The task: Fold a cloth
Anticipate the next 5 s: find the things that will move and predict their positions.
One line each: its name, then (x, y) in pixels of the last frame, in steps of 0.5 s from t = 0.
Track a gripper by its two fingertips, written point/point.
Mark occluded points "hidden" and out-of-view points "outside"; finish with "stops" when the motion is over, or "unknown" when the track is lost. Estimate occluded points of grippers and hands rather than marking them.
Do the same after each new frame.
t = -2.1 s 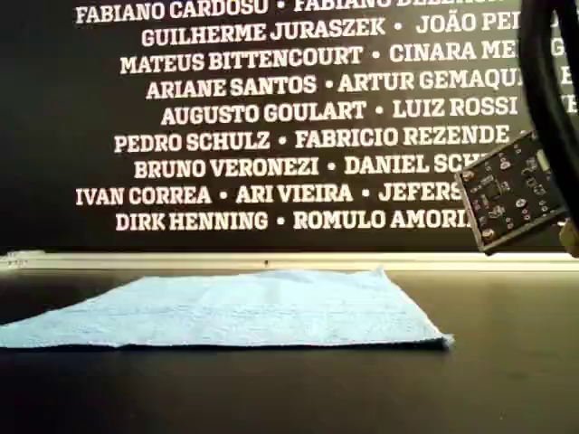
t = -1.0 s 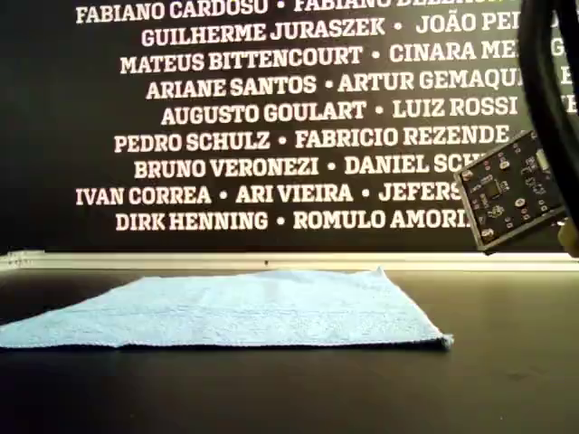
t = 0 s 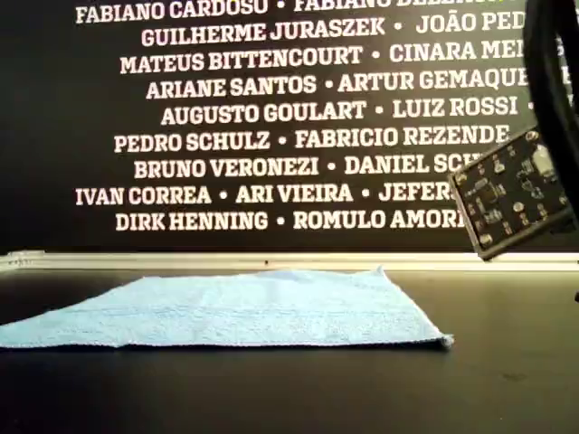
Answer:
light blue cloth: (244, 310) (244, 310) (244, 310) (244, 310) (245, 310) (246, 309) (247, 310) (248, 310) (251, 311) (251, 301) (231, 267)
left gripper: outside outside outside outside outside outside (17, 342)/(36, 315) (15, 344)/(25, 326) (13, 334)/(17, 324) (23, 271)/(29, 262) (73, 205)/(79, 197)
right gripper: (577, 298)/(574, 251) (531, 291)/(506, 227) (455, 354)/(436, 302) (428, 353)/(411, 304) (424, 348)/(408, 310) (420, 344)/(406, 317) (418, 343)/(406, 324) (419, 345)/(411, 331) (421, 347)/(417, 337) (421, 331)/(418, 321) (404, 249)/(402, 241)

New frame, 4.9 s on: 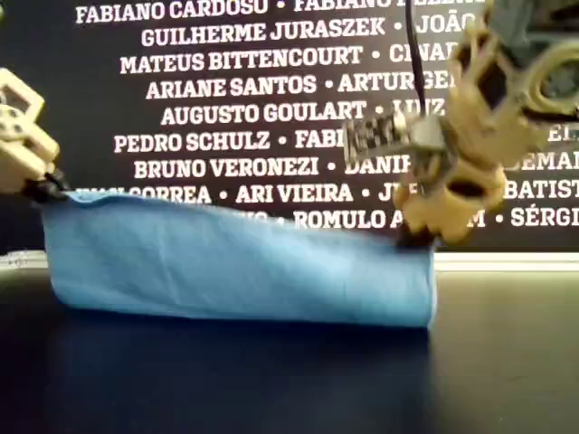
light blue cloth: (230, 266) (238, 273) (246, 280) (252, 285) (253, 283) (253, 286) (252, 289) stops
left gripper: (66, 200)/(71, 192) (102, 225)/(107, 218) (138, 250)/(142, 244) (148, 265)/(153, 259) (148, 262)/(153, 256) (144, 258)/(149, 250) (139, 253)/(145, 244) (126, 219)/(132, 208) (89, 96)/(94, 87) outside outside
right gripper: (406, 247)/(404, 239) (394, 256)/(392, 249) (382, 266)/(380, 259) (392, 266)/(390, 259) (393, 258)/(389, 252) (400, 249)/(393, 242) (408, 241)/(397, 232) (413, 198)/(399, 187) (412, 53)/(398, 41) outside (512, 87)/(507, 77)

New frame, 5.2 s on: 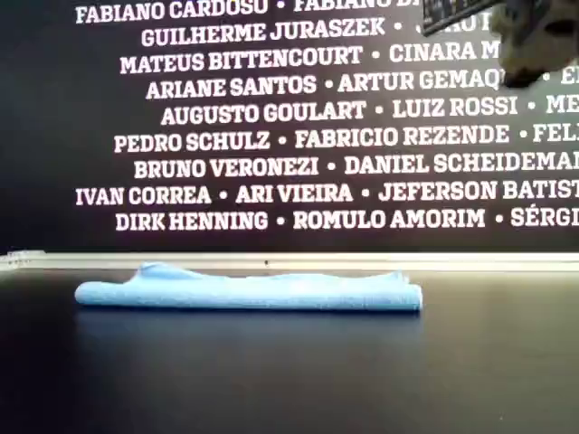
light blue cloth: (252, 291) (252, 291) (252, 291) (252, 291) (252, 291) (252, 291) (252, 291) (254, 290) (256, 290) (255, 291) (249, 276)
left gripper: outside outside outside outside (11, 324)/(31, 281) (61, 314)/(84, 270) (90, 306)/(108, 265) (99, 304)/(116, 263) (103, 303)/(110, 281) (101, 303)/(104, 294) (79, 276)/(83, 268)
right gripper: (512, 87)/(507, 77) (519, 218)/(514, 207) (486, 250)/(479, 229) (452, 281)/(443, 252) (423, 309)/(413, 271) (413, 319)/(402, 278) (405, 316)/(397, 277) (402, 312)/(395, 275) (401, 311)/(396, 289) (401, 311)/(397, 301) (401, 276)/(399, 267)

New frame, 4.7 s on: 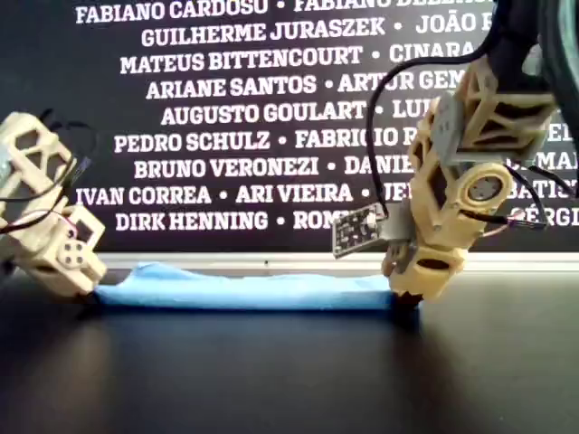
light blue cloth: (254, 291) (247, 270) (242, 269) (223, 296) (220, 321) (216, 327) stops
left gripper: (100, 303)/(103, 295) (66, 267)/(70, 259) (37, 261)/(42, 255) outside outside outside outside outside outside outside outside
right gripper: (401, 311)/(397, 302) (404, 261)/(401, 253) (416, 248)/(413, 239) (427, 291)/(424, 282) (441, 306)/(433, 299) (450, 307)/(442, 300) (458, 245)/(450, 238) (484, 184)/(476, 177) (515, 183)/(507, 175) (462, 292)/(449, 250) (460, 367)/(443, 316)

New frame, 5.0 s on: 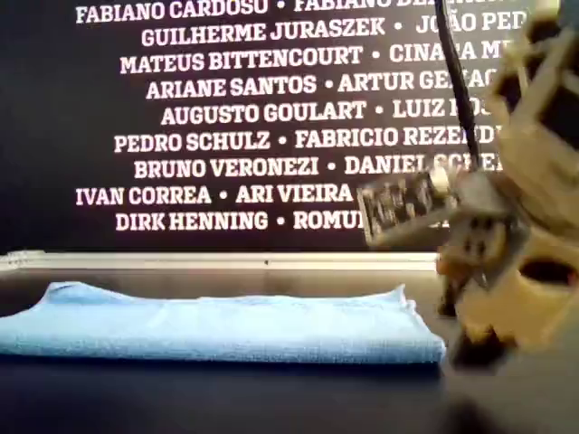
light blue cloth: (215, 327) (215, 327) (215, 326) (214, 326) (209, 323) (196, 299) (148, 292) (104, 292) (94, 303) (90, 307) (90, 307)
right gripper: (460, 367)/(443, 316) (441, 366)/(424, 317) (422, 366)/(405, 319) (413, 363)/(401, 334) (396, 313)/(392, 303) (290, 223)/(286, 214) (140, 197)/(136, 189) (25, 196)/(22, 187) outside (166, 136)/(151, 122) (394, 105)/(383, 91)

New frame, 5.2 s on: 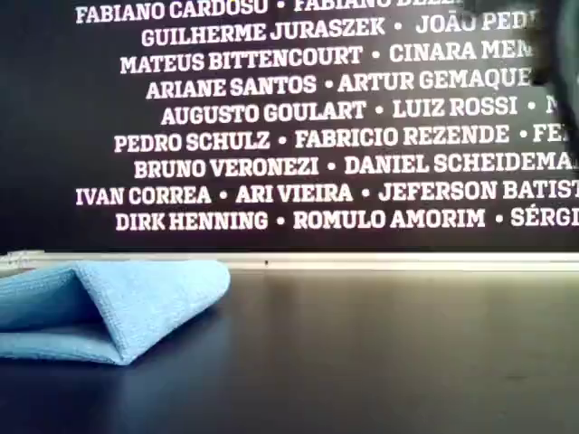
right gripper: (546, 85)/(537, 71) (572, 122)/(566, 112) (573, 117)/(567, 107) (575, 83)/(569, 74) outside outside outside outside outside outside outside

